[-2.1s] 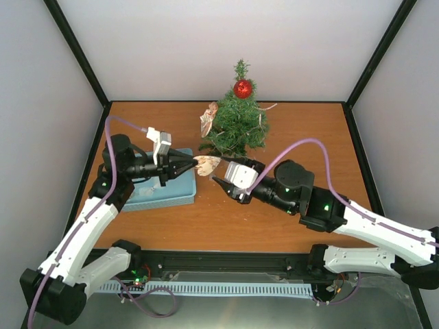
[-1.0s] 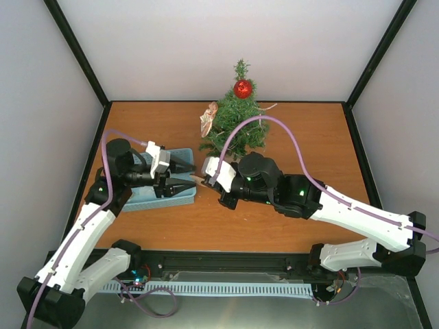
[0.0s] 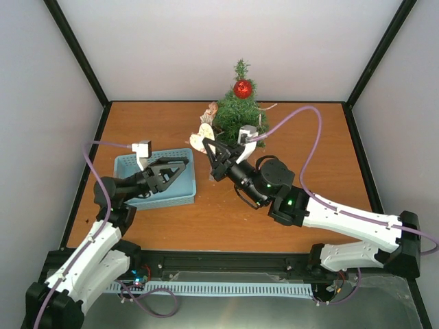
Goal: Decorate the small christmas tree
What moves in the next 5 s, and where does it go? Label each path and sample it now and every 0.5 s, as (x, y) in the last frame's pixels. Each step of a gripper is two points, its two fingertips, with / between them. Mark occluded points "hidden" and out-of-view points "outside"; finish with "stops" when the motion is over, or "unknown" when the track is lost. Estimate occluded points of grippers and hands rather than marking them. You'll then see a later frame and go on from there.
wooden heart ornament: (202, 138) (194, 146) (188, 152) (188, 148) (187, 145) (183, 147) (179, 148) (179, 150) stops
clear string-light battery box: (213, 171) hidden hidden hidden (213, 171) (213, 171) (213, 171) (213, 171) (214, 171) (221, 172) (228, 172)
robot's left gripper: (188, 159)/(185, 165) (182, 153)/(179, 159) (179, 158)/(179, 158) (183, 157)/(183, 158) (178, 146)/(179, 146) (172, 147)/(172, 147) (171, 150)/(172, 150) stops
robot's right gripper: (205, 139)/(206, 139) (192, 149)/(192, 149) (191, 156)/(191, 156) (213, 166)/(223, 163) (222, 181)/(232, 177) (216, 187)/(217, 186) (230, 187)/(230, 186) (224, 182)/(224, 182) (221, 175)/(221, 175) (218, 170)/(218, 169) (231, 169)/(231, 168)

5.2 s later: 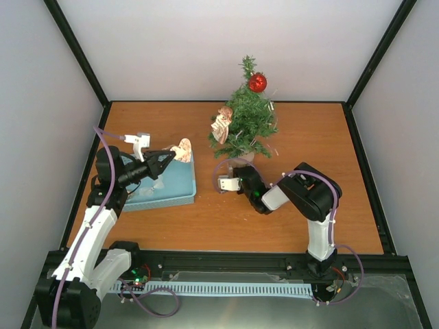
wooden heart ornament: (181, 151) (187, 156) (194, 162) (201, 172) (207, 183) (208, 186) (207, 187) (214, 188) (220, 189) (217, 192) (216, 194)
robot's left gripper: (173, 152)/(174, 152) (175, 155)/(176, 155) (186, 162)/(187, 163) (190, 169)/(191, 170) (198, 181)/(198, 182) (200, 183)/(200, 184) (199, 182)/(199, 183) (191, 152)/(195, 166) (197, 157)/(202, 161) (199, 179)/(203, 178) (199, 188)/(203, 184)
robot's right gripper: (235, 170)/(235, 169) (249, 168)/(249, 168) (243, 180)/(243, 175) (238, 205)/(238, 192) (223, 180)/(230, 166) (212, 178)/(216, 172) (209, 184)/(210, 182) (223, 186)/(223, 185) (225, 190)/(226, 188) (218, 195)/(218, 194) (218, 194)/(218, 193)

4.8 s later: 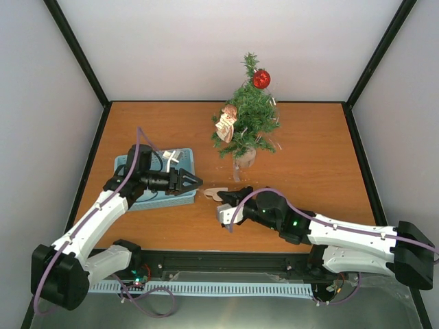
wooden heart ornament: (216, 194) (217, 194) (216, 195) (217, 196) (218, 190) (221, 185) (219, 183) (217, 182) (216, 180) (213, 176) (212, 178)
robot's left gripper: (199, 186)/(203, 183) (198, 191)/(203, 186) (198, 194)/(201, 190) (200, 182)/(200, 182) (201, 166)/(201, 166) (191, 154)/(198, 161) (195, 181)/(201, 179) (196, 184)/(199, 178) (197, 180)/(198, 179) (192, 169)/(192, 169) (198, 160)/(198, 161)
robot's right gripper: (218, 195)/(218, 193) (219, 195)/(219, 194) (218, 196)/(218, 195) (218, 197)/(218, 196) (217, 185)/(218, 184) (225, 186)/(226, 185) (222, 180)/(222, 179) (219, 182)/(219, 182) (219, 181)/(219, 181) (216, 180)/(216, 179) (218, 176)/(219, 174)

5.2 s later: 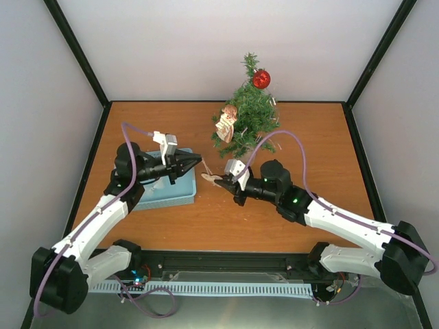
wooden heart ornament: (212, 179) (217, 176) (221, 172) (223, 169) (225, 167) (227, 166) (228, 164) (229, 163) stops
robot's left gripper: (201, 158)/(201, 158) (207, 157)/(207, 157) (212, 156)/(212, 156) (214, 155)/(215, 156) (216, 154)/(216, 155) (217, 152)/(217, 152) (217, 149)/(217, 150) (215, 148)/(217, 151) (205, 142)/(213, 148) (206, 149)/(211, 144) (216, 161)/(218, 153)
robot's right gripper: (216, 180)/(216, 179) (219, 177)/(220, 176) (222, 173)/(223, 173) (225, 172)/(225, 171) (227, 170)/(228, 169) (228, 170)/(229, 169) (228, 166)/(229, 165) (228, 163)/(229, 162) stops

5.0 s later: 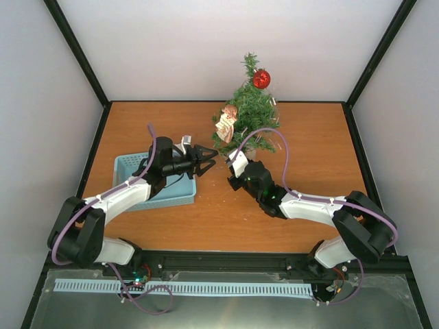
wooden heart ornament: (230, 161) (230, 161) (230, 161) (230, 161) (230, 161) (230, 161) (230, 163) (230, 167) (228, 171) (221, 171) (216, 169)
robot's left gripper: (216, 161)/(218, 153) (218, 160)/(220, 153) (217, 151)/(217, 151) (213, 150)/(217, 146) (213, 146)/(214, 145) (219, 142)/(219, 142) (212, 147)/(217, 148) (202, 156)/(211, 154) (200, 167)/(204, 169) (204, 165)/(207, 166) (203, 164)/(206, 163)
robot's right gripper: (228, 161)/(229, 161) (228, 162)/(229, 161) (228, 162)/(229, 161) (228, 162)/(229, 161) (228, 162)/(229, 161) (227, 160)/(228, 160) (229, 162)/(230, 161) (232, 166)/(233, 165) (231, 173)/(231, 172) (218, 170)/(219, 169) (214, 170)/(215, 169)

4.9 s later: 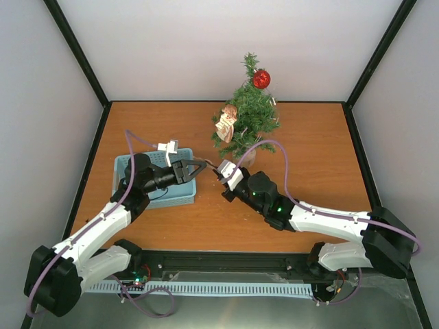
wooden heart ornament: (216, 169) (217, 168) (217, 167) (216, 172) (211, 174) (212, 177) (213, 176) (212, 175) (211, 174) (214, 178) (218, 184)
robot's left gripper: (203, 165)/(206, 164) (203, 163)/(205, 162) (203, 161)/(203, 161) (203, 162)/(203, 162) (205, 161)/(205, 161) (209, 165)/(209, 165) (210, 165)/(210, 165) (210, 164)/(210, 164) (210, 163)/(210, 163) (203, 156)/(209, 164) (207, 166)/(210, 176)
robot's right gripper: (214, 170)/(215, 169) (212, 170)/(213, 169) (215, 167)/(216, 166) (217, 174)/(218, 173) (218, 178)/(218, 178) (223, 178)/(229, 170) (213, 173)/(219, 164) (208, 173)/(215, 164) (212, 166)/(212, 166) (215, 169)/(215, 169) (218, 175)/(218, 175)

